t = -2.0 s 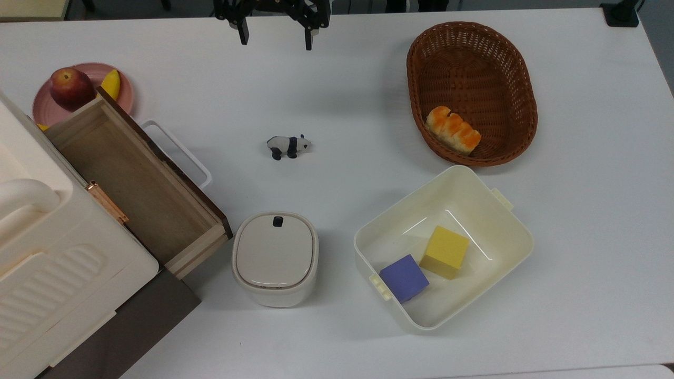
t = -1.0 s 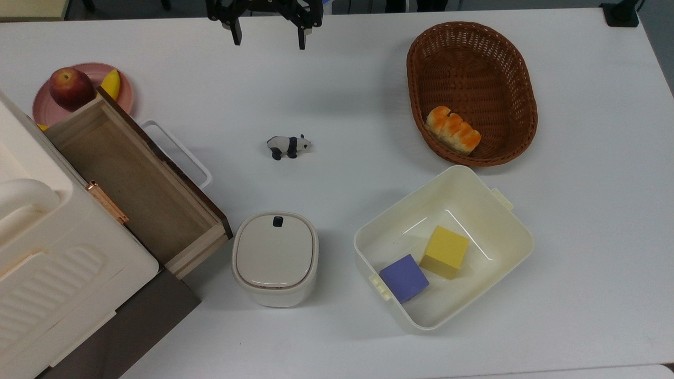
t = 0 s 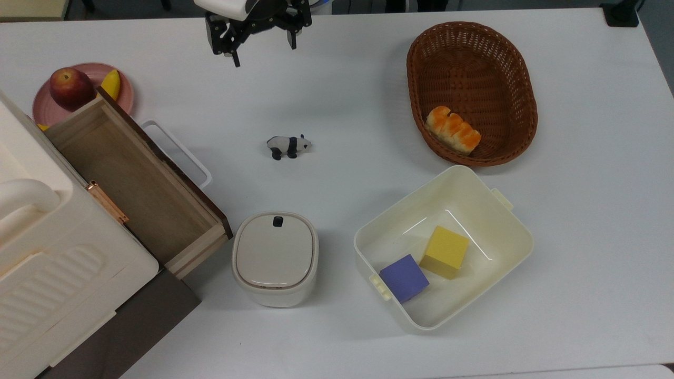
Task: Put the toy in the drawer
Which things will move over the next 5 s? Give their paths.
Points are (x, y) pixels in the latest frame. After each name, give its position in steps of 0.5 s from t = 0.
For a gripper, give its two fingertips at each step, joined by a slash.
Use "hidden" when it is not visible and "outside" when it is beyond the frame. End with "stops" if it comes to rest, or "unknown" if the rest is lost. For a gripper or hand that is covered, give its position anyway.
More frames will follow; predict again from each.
gripper: (238, 58)/(291, 48) (238, 58)/(291, 48) (238, 63)/(289, 47) (239, 84)/(284, 64) (239, 94)/(272, 63) (247, 118)/(277, 88) (254, 140)/(279, 109) (264, 147)/(286, 115) (266, 155)/(287, 122) (273, 159)/(292, 128) (281, 158)/(292, 139)

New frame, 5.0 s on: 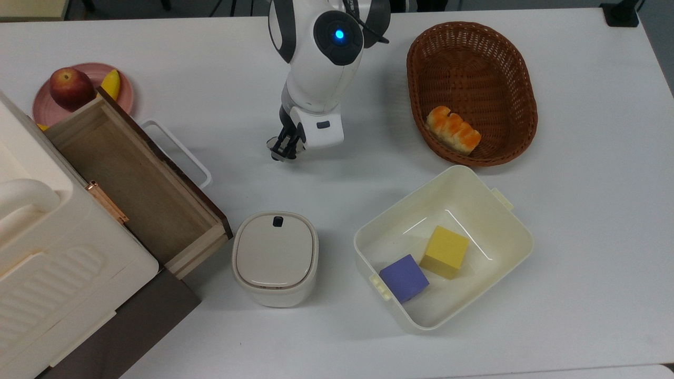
toy panda: (289, 146) (287, 147) (285, 151) (280, 144) (236, 134) (168, 135) (119, 146) (113, 155) (117, 170) (126, 192) (135, 201)
gripper: (281, 158)/(292, 139) (281, 157)/(289, 143) (279, 161)/(289, 148) (269, 150)/(285, 139) (234, 133)/(258, 128) (152, 131)/(179, 131) (99, 144)/(127, 146) (101, 152)/(128, 154) (104, 158)/(130, 160) (85, 152)/(142, 156) (96, 146)/(158, 153)

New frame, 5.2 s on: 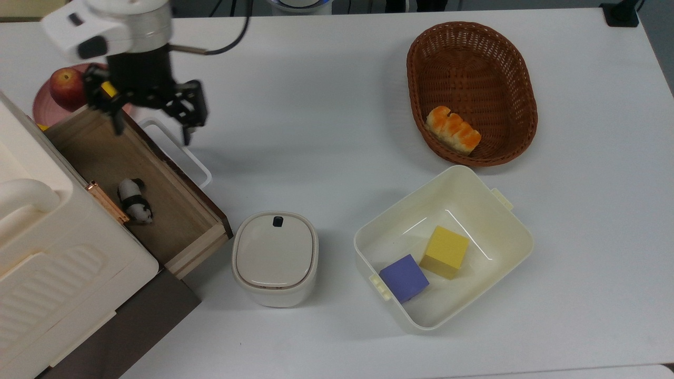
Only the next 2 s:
gripper: (124, 132)/(185, 141) (241, 70)/(300, 82) (267, 53)/(324, 63) (240, 46)/(299, 53) (238, 46)/(296, 52)

